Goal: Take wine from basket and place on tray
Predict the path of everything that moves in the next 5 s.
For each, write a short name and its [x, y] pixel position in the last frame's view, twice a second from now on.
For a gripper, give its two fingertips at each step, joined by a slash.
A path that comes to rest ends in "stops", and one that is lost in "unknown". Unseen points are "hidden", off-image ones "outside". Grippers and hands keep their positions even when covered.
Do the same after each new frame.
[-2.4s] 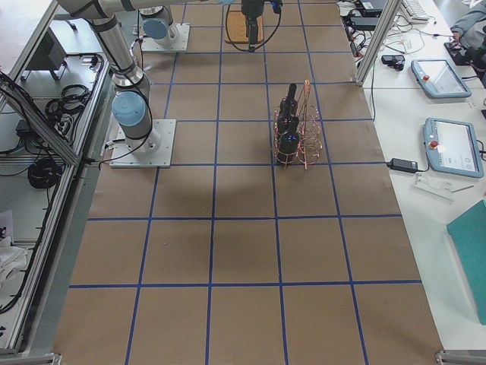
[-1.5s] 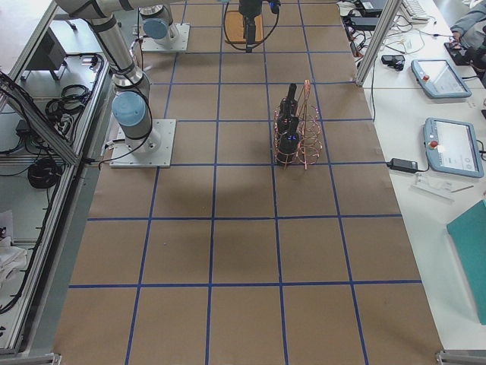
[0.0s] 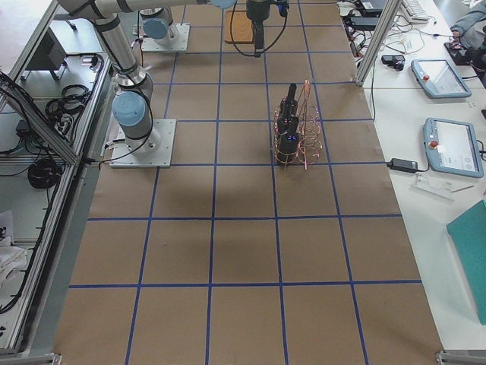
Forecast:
robot's right gripper: [256, 43]/[258, 57] [270, 71]/[273, 88] [279, 85]/[283, 102] [280, 89]/[283, 106] [283, 91]/[287, 108] [284, 95]/[288, 112] [283, 98]/[287, 114] stops

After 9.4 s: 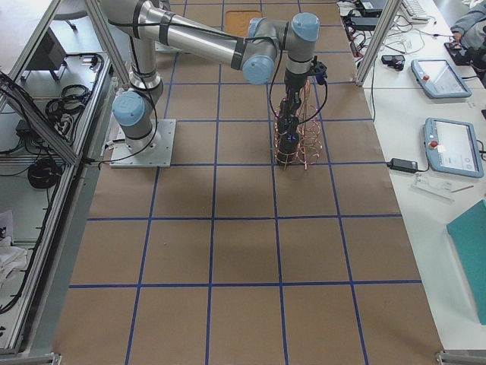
dark wine bottle: [286, 127] [286, 127] [286, 127] [286, 127] [286, 127] [286, 127] [287, 122] [287, 118] [287, 114] [278, 96] [268, 77]
robot's right gripper: [289, 107]/[291, 113] [289, 107]/[291, 113] [289, 107]/[291, 113] [289, 107]/[291, 113] [289, 107]/[291, 113] [289, 107]/[291, 113] [290, 107]/[291, 113] [291, 105]/[292, 111] [292, 94]/[294, 100] [282, 72]/[283, 77] [269, 50]/[270, 56]

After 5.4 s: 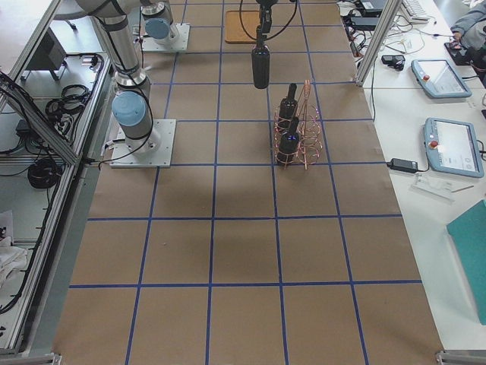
dark wine bottle: [260, 62] [250, 53] [243, 47] stops
robot's left gripper: outside outside outside outside outside outside outside outside outside outside outside/[243, 6]
robot's right gripper: [262, 36]/[263, 41] [252, 25]/[252, 29] [243, 27]/[243, 31] [240, 28]/[240, 32] [239, 29]/[238, 33] [239, 30]/[238, 34] [239, 31]/[238, 35] [240, 30]/[240, 35] [253, 16]/[252, 28] [264, 23]/[266, 35] [271, 32]/[275, 45]

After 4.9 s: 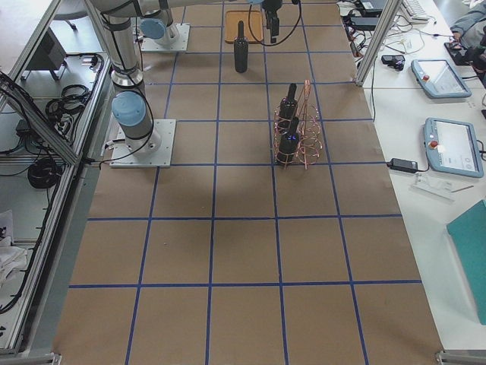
dark wine bottle: [241, 50] [241, 50] [241, 50] [241, 50] [241, 50] [241, 50] [241, 49] [241, 49] [249, 30] [251, 16] [248, 8]
robot's left gripper: outside/[246, 2] [241, 3]/[240, 12] [241, 14]/[239, 23] [242, 20]/[241, 30] [242, 26]/[239, 35] [241, 28]/[238, 36] [240, 31]/[238, 36] [239, 31]/[238, 35] [246, 13]/[245, 17] outside outside
robot's right gripper: [269, 31]/[273, 44] [272, 34]/[277, 46] [275, 36]/[280, 48] [276, 38]/[281, 50] [274, 41]/[279, 54] [273, 42]/[277, 56] [273, 42]/[277, 55] [272, 39]/[276, 53] [273, 39]/[277, 52] [271, 38]/[275, 52] [268, 37]/[272, 52]

